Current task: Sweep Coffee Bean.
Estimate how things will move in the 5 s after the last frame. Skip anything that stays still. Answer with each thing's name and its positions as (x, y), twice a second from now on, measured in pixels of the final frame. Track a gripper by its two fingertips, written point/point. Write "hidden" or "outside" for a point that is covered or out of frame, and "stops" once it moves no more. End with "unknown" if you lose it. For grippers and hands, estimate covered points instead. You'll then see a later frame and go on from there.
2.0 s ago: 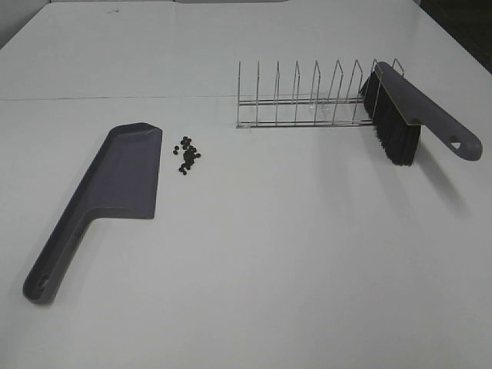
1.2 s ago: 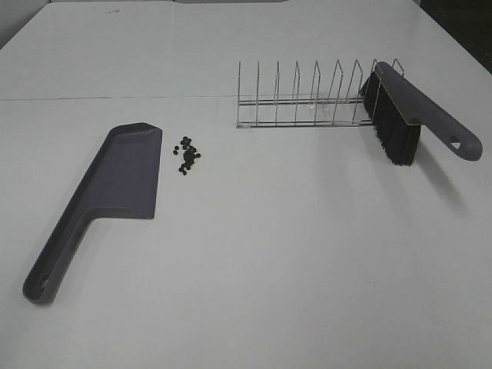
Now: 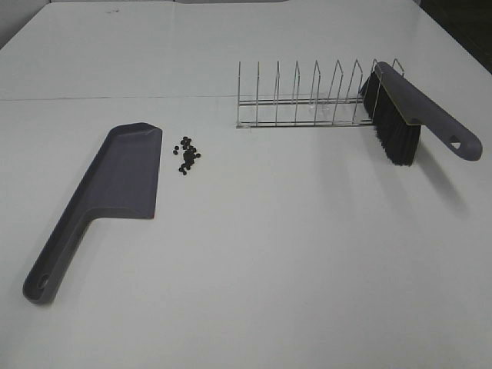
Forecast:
left gripper: outside outside outside outside outside outside outside outside (0, 203)/(32, 202) (15, 233)/(72, 233) (34, 242)/(88, 244)

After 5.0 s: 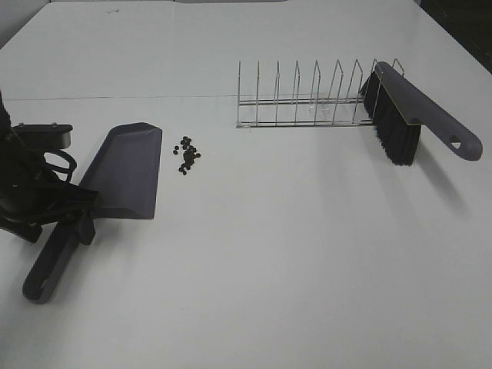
dark grey dustpan: (101, 198) (101, 198) (100, 199) (87, 169) (81, 155) stops
left gripper: (34, 242)/(88, 244) (46, 238)/(97, 241) (54, 239)/(85, 242) (38, 211)/(65, 214) (30, 198)/(58, 201) stops
right gripper: outside outside outside outside outside outside outside outside (404, 71)/(445, 68) (391, 92)/(427, 91) (394, 102)/(417, 96)

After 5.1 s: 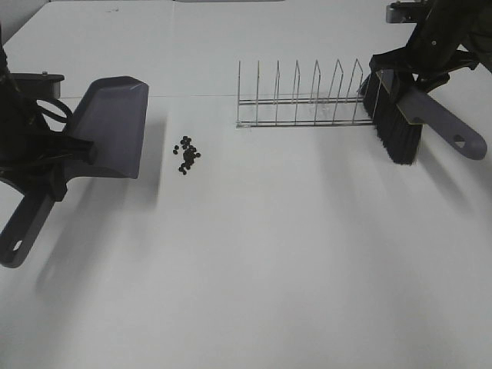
dark grey dustpan: (84, 156) (84, 156) (87, 167) (93, 192) (97, 193) stops
grey hand brush with black bristles: (414, 115) (433, 60) (421, 53) (363, 117) (294, 161) (248, 172) (194, 173) (171, 132) (244, 65) (367, 42) (443, 87)
dark coffee beans: (187, 155) (187, 155) (187, 155) (187, 155) (187, 155) (184, 156) (139, 175) (101, 197) stops
left gripper: (31, 198)/(59, 201) (31, 198)/(59, 201) (35, 207)/(63, 210) (45, 228)/(72, 232) (51, 232)/(78, 236) stops
right gripper: (395, 103)/(416, 97) (412, 41)/(437, 36) (397, 32)/(423, 27) (331, 102)/(356, 92) (262, 148)/(283, 140) (214, 162)/(235, 152) (161, 162)/(185, 152) (150, 119)/(177, 109) (220, 46)/(247, 36) (342, 23)/(369, 14) (423, 74)/(450, 65)

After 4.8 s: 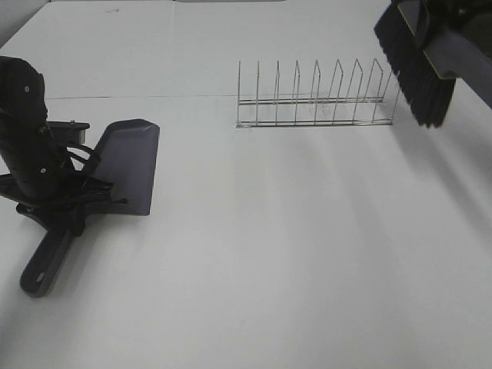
dark grey dustpan: (98, 193) (98, 193) (98, 193) (98, 193) (101, 192) (112, 191) (143, 183) (151, 183) stops
grey hand brush with black bristles: (441, 64) (446, 122) (433, 124) (422, 121) (414, 116) (407, 111) stops
dark coffee beans: (100, 198) (100, 198) (100, 198) (101, 198) (103, 198) (113, 196) (141, 189) (147, 190) stops
left gripper: (52, 232)/(78, 236) (52, 232)/(78, 236) (52, 232)/(78, 236) (53, 232)/(79, 236) (56, 232)/(82, 236) (67, 230)/(93, 233) (99, 221)/(124, 226) (106, 220)/(136, 223) outside outside outside
right gripper: (421, 48)/(448, 39) (426, 113)/(453, 103) (412, 112)/(437, 104) (399, 104)/(427, 98) (388, 88)/(431, 83) (380, 75)/(435, 71) (379, 71)/(435, 69) (376, 66)/(431, 66) outside outside outside

